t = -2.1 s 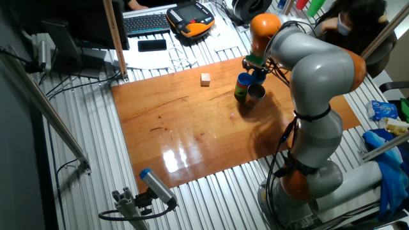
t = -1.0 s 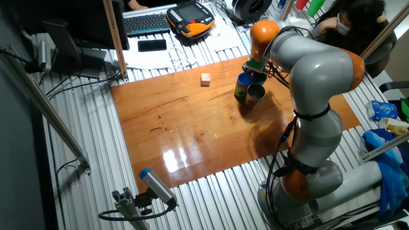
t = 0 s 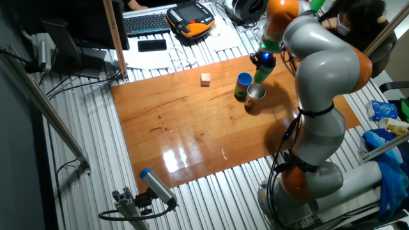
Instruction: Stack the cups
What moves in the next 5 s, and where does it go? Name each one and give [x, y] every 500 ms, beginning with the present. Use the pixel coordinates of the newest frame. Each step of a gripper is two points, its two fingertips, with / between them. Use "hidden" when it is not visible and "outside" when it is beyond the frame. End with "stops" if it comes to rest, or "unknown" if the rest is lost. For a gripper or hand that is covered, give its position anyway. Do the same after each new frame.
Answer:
green and blue nested cups: [264, 69] [267, 67] [267, 70] [267, 73] [263, 77] [260, 81] [257, 88] [254, 95] stops
gripper: [255, 69]/[257, 69] [258, 67]/[260, 67] [258, 68]/[260, 69] [258, 72]/[259, 72] [255, 75]/[257, 76] [252, 80]/[253, 80] [249, 80]/[254, 80] [245, 76]/[253, 77] [238, 72]/[247, 75] [233, 73]/[242, 76] [232, 75]/[240, 78]

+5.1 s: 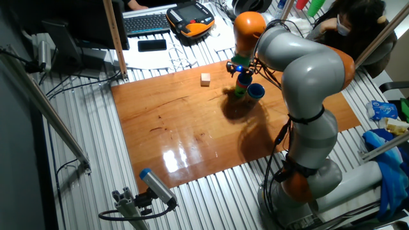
green, red and blue cups: [243, 86] [243, 86] [243, 84] [246, 79] [251, 75] [255, 72] [259, 69] [260, 71] [260, 75] [260, 77] [259, 82]
gripper: [232, 76]/[241, 79] [232, 79]/[240, 82] [234, 81]/[239, 82] [237, 76]/[238, 76] [246, 72]/[248, 72] [250, 64]/[251, 65] [252, 63]/[253, 63] [252, 67]/[254, 67] [251, 72]/[253, 72] [251, 75]/[253, 75] [250, 76]/[253, 76]

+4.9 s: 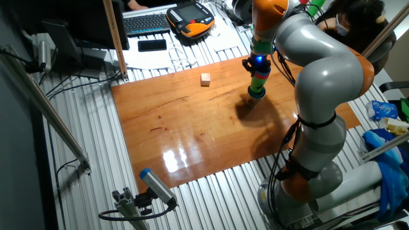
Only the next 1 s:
green, red and blue cups: [259, 79] [258, 89] [258, 89]

